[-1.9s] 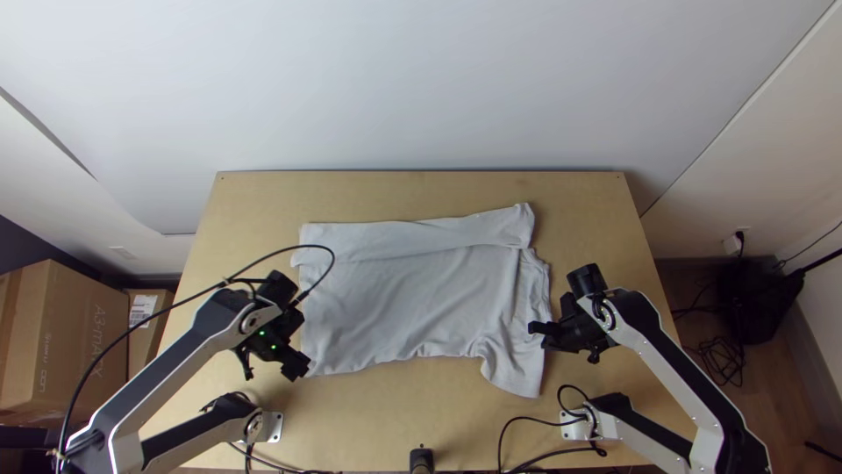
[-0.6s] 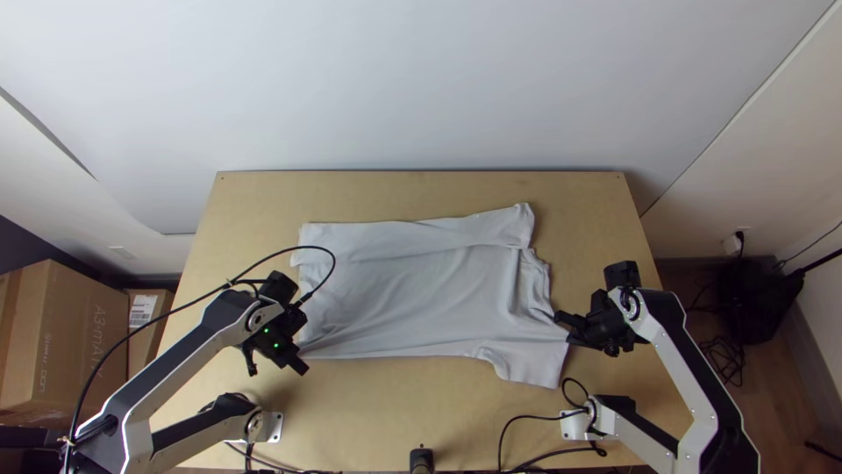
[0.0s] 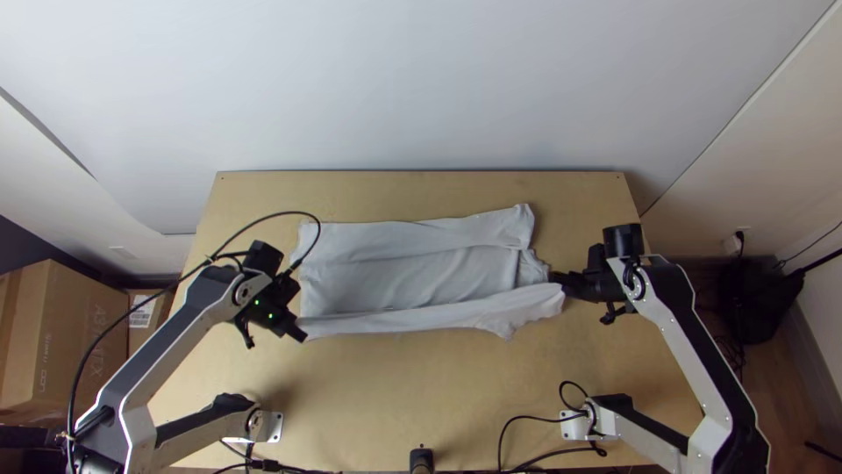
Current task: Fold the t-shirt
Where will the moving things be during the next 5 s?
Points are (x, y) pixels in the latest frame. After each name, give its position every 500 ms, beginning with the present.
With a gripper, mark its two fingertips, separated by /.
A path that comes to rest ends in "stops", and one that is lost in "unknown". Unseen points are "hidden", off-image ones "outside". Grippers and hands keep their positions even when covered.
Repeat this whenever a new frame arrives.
light gray t-shirt: (425, 274) (424, 261) (421, 256) (420, 253) (420, 253) (420, 253) (420, 253) (422, 252) (343, 257) (286, 259) (321, 254)
robot's left gripper: (292, 330)/(292, 330) (297, 270)/(297, 270) (296, 236)/(296, 236) (286, 228)/(317, 237) (268, 223)/(295, 219) (276, 246)/(294, 237) (299, 258)/(321, 254) (318, 252)/(342, 252) (233, 264)/(258, 256) (170, 249)/(206, 252) (253, 200)/(285, 228)
robot's right gripper: (545, 282)/(581, 292) (532, 239)/(567, 247) (519, 219)/(551, 226) (506, 204)/(537, 211) (553, 162)/(585, 177) (586, 150)/(592, 183) (601, 134)/(605, 168) (603, 134)/(606, 168) (599, 142)/(604, 176) (594, 152)/(600, 183) (597, 162)/(603, 192)

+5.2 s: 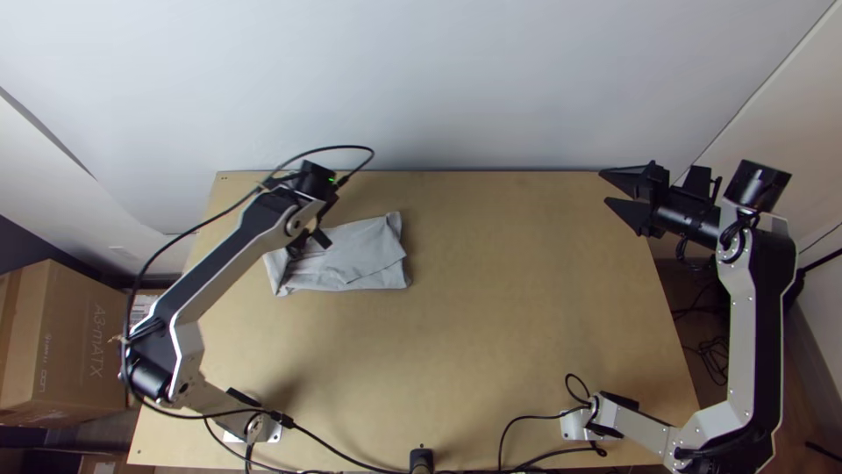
light gray t-shirt: (335, 252) (347, 253) (353, 253) (353, 253) (353, 253) (367, 248) (402, 238) (437, 227) (505, 220) (595, 216) (609, 219)
robot's left gripper: (286, 193)/(313, 224) (353, 208)/(372, 240) (397, 207)/(418, 238) (346, 173)/(385, 190) (231, 175)/(275, 177) (180, 191)/(226, 187) (151, 201)/(200, 196) (152, 201)/(200, 196) (154, 199)/(202, 194) (169, 189)/(215, 186) (181, 183)/(227, 180)
robot's right gripper: (598, 167)/(605, 197) (595, 186)/(602, 214) (581, 214)/(591, 239) (483, 252)/(504, 264) (413, 259)/(439, 263) (392, 243)/(417, 247) (371, 240)/(395, 243) (426, 224)/(449, 233) (545, 208)/(561, 226) (623, 212)/(634, 234) (677, 199)/(700, 219)

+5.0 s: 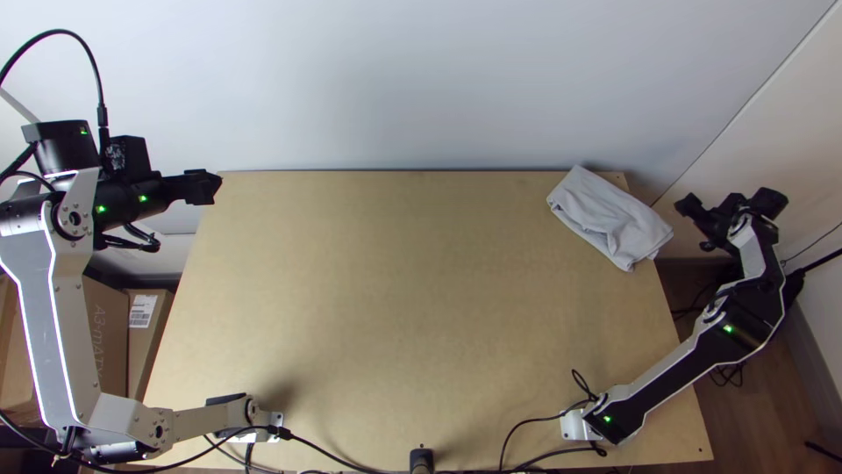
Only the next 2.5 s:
robot's left gripper: (181, 183)/(227, 180) (152, 162)/(200, 156) (133, 243)/(187, 237) (152, 297)/(204, 288) (187, 279)/(231, 274) (226, 286)/(264, 285)
robot's right gripper: (677, 199)/(700, 219) (760, 71)/(822, 82) (726, 225)/(797, 227) (685, 274)/(743, 282) (638, 270)/(689, 277) (601, 282)/(641, 291)

